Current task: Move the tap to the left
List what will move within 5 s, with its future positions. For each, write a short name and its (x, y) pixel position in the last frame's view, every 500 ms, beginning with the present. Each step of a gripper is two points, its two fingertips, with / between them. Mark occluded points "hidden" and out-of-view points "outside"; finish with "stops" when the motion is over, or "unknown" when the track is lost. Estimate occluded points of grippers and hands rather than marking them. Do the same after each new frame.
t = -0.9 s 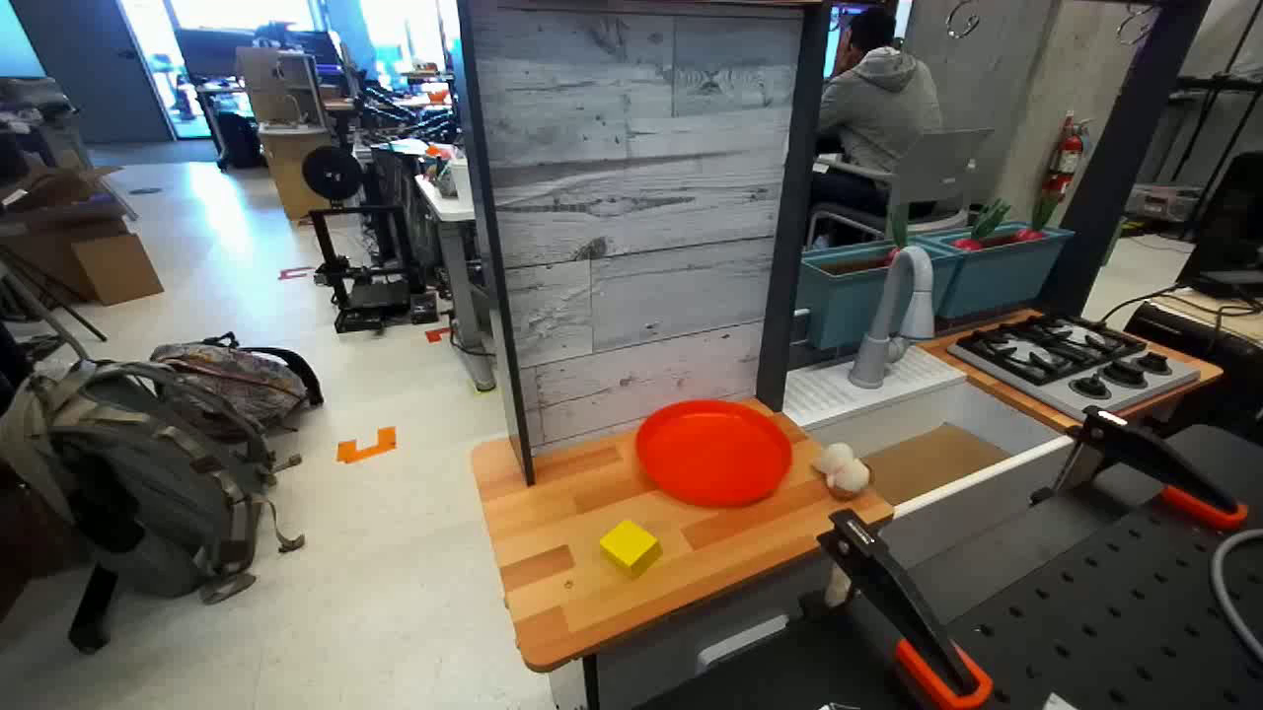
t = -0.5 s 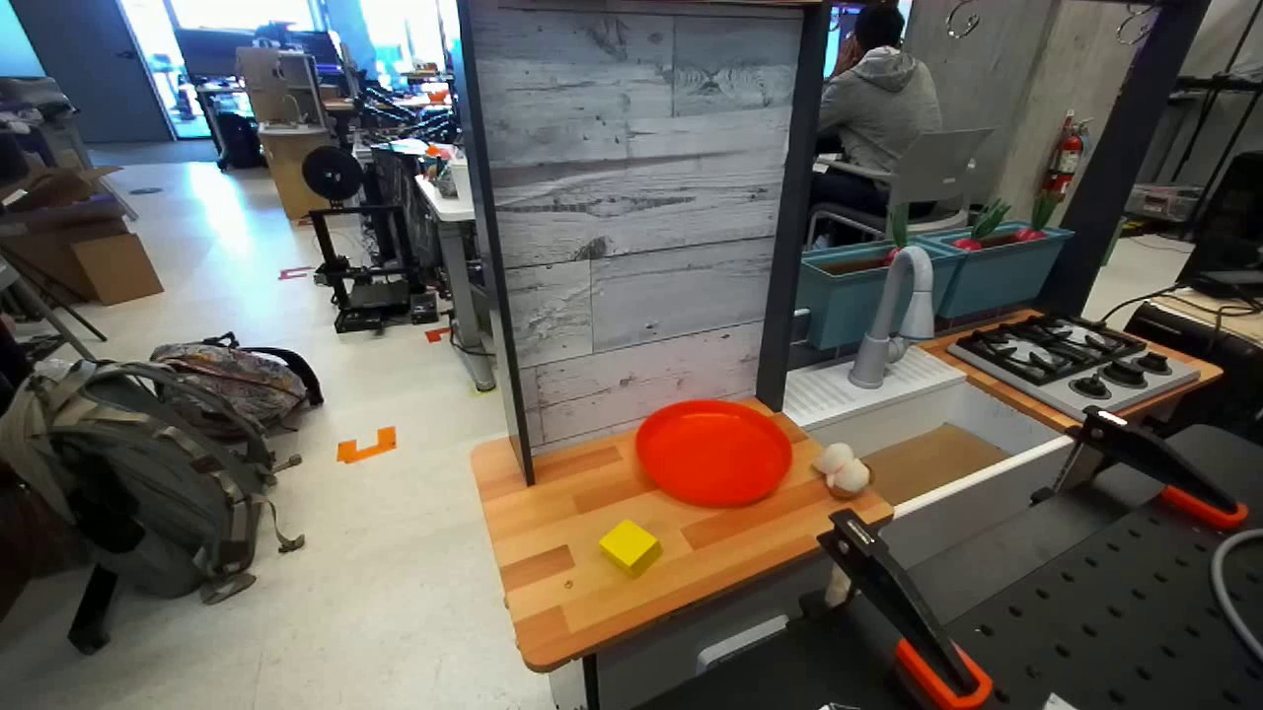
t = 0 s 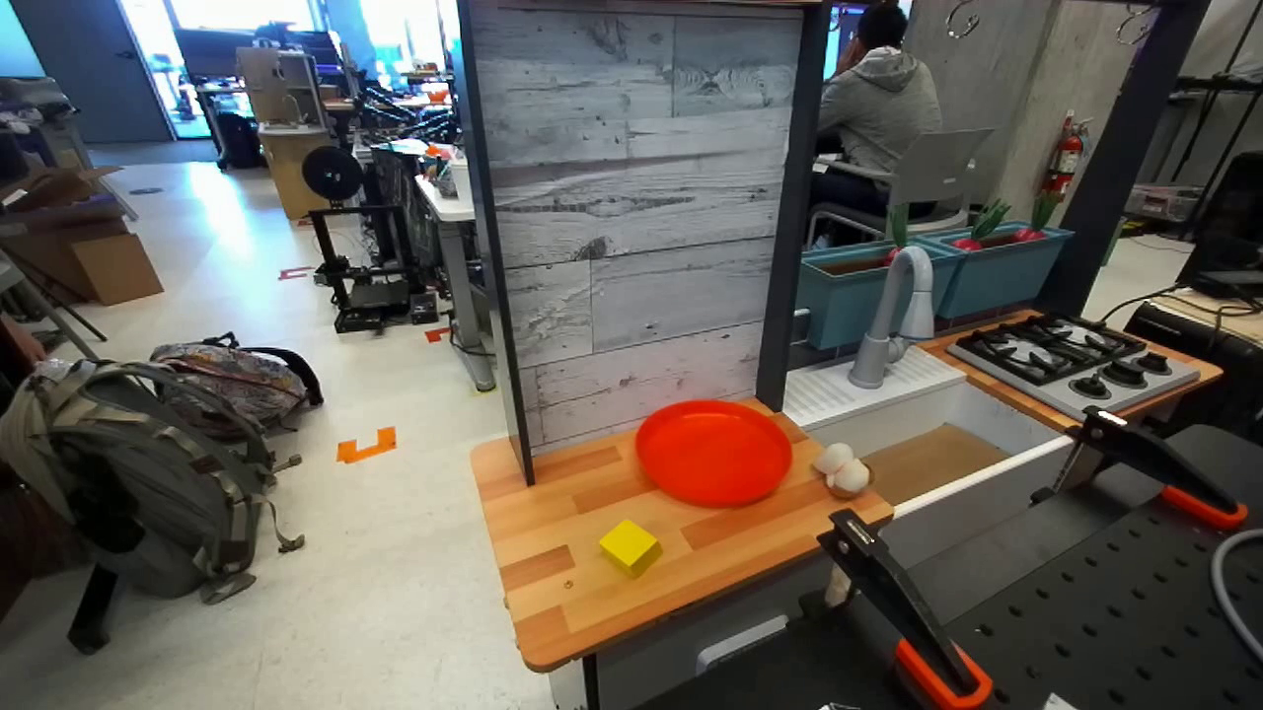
black robot gripper: outside outside outside outside (908, 252)/(997, 263) (905, 262)/(973, 271) (903, 273)/(948, 279) (893, 278)/(920, 282) (871, 271)/(894, 277) (865, 266)/(888, 274) (860, 262)/(882, 270)

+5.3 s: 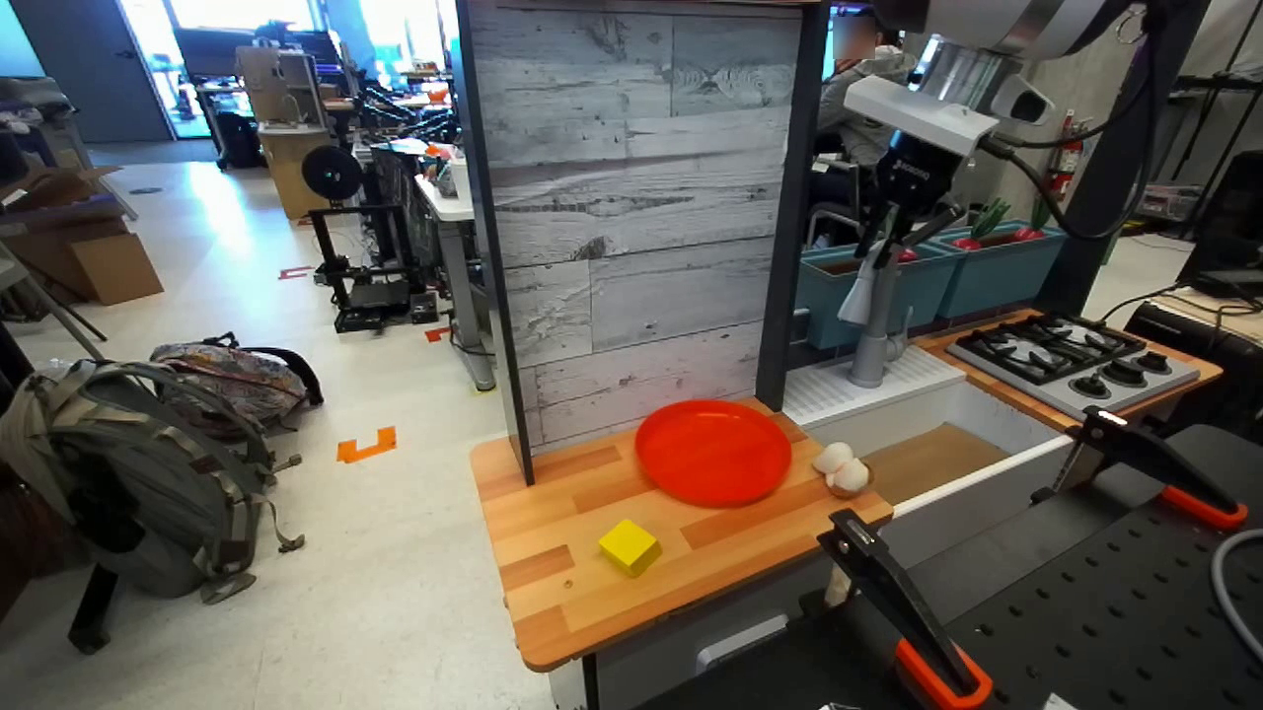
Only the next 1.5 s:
black robot gripper: (856, 258)/(878, 268) (841, 225)/(889, 241) (825, 191)/(901, 215) (813, 164)/(910, 193)

